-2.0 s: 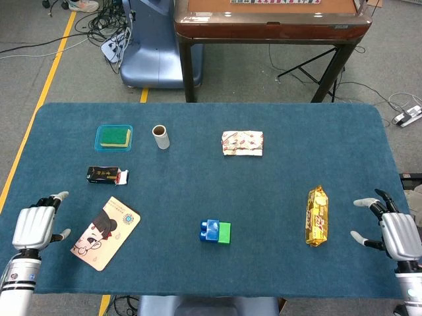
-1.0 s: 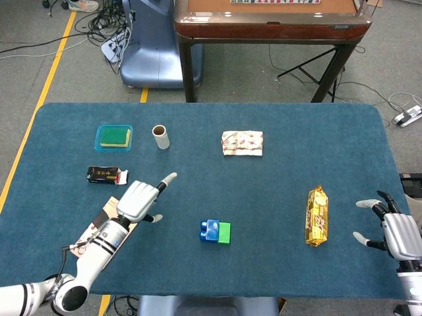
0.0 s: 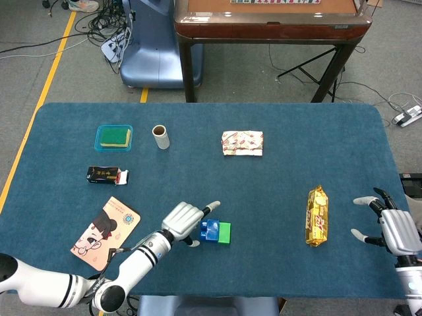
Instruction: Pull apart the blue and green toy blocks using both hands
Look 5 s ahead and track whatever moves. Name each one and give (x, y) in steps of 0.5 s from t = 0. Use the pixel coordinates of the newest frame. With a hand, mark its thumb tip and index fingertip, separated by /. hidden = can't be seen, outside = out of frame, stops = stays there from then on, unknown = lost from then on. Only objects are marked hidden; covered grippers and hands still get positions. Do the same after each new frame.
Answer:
blue toy block: (210, 231) (210, 231) (209, 230) (208, 227) (208, 227) (207, 228) (207, 227) (204, 219) (201, 209) (204, 198) (208, 193)
green toy block: (223, 233) (223, 233) (222, 233) (220, 235) (219, 235) (219, 236) (219, 234) (220, 225) (218, 210) (221, 197) (225, 190)
left robot hand: (198, 243)/(220, 203) (207, 245)/(226, 204) (206, 242)/(224, 204) (203, 239)/(220, 208) (203, 239)/(216, 214) (203, 240)/(213, 217) (203, 239)/(211, 216) (202, 233)/(209, 208) (202, 222)/(204, 196) (207, 211)/(203, 185) (211, 206)/(206, 180)
right robot hand: (351, 230)/(353, 201) (351, 231)/(354, 203) (351, 232)/(354, 203) (350, 231)/(353, 203) (351, 232)/(354, 204) (350, 232)/(352, 204) (346, 230)/(347, 201) (332, 223)/(334, 194) (315, 213)/(315, 183) (290, 206)/(285, 174) (269, 199)/(261, 163)

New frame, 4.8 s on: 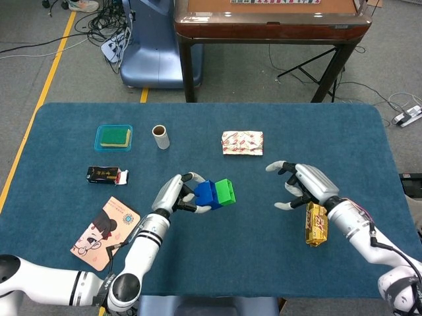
blue toy block: (207, 195) (209, 191) (210, 187) (211, 186) (211, 187) (211, 187) (210, 187) (209, 188) (208, 187) (205, 190) (207, 217)
green toy block: (224, 192) (226, 187) (227, 183) (227, 182) (227, 182) (228, 183) (227, 183) (227, 183) (233, 182) (247, 182) (240, 183)
left robot hand: (210, 208)/(205, 182) (213, 204)/(207, 178) (215, 200)/(207, 174) (215, 199)/(207, 173) (215, 200)/(208, 174) (216, 200)/(208, 174) (214, 200)/(207, 174) (213, 201)/(206, 174) (212, 200)/(205, 174) (209, 201)/(202, 177) (205, 202)/(194, 163)
right robot hand: (275, 205)/(266, 169) (259, 191)/(252, 154) (251, 188)/(244, 147) (245, 191)/(238, 150) (238, 193)/(232, 153) (234, 194)/(228, 157) (232, 195)/(228, 164) (232, 194)/(230, 170) (239, 192)/(238, 169) (252, 193)/(250, 169) (256, 189)/(256, 149)

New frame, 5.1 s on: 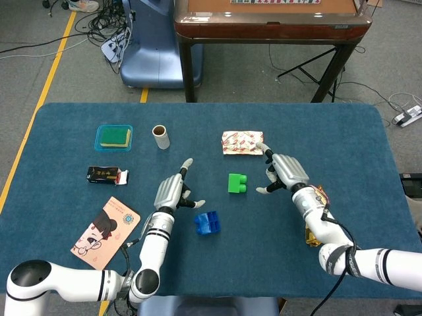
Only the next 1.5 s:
blue toy block: (207, 223) (193, 221) stops
left robot hand: (204, 201)/(192, 159) (185, 196)/(172, 151) (120, 196)/(109, 152) (63, 219)/(53, 178)
right robot hand: (256, 189)/(256, 144) (276, 193)/(274, 147) (314, 201)/(313, 160) (349, 211)/(352, 178)

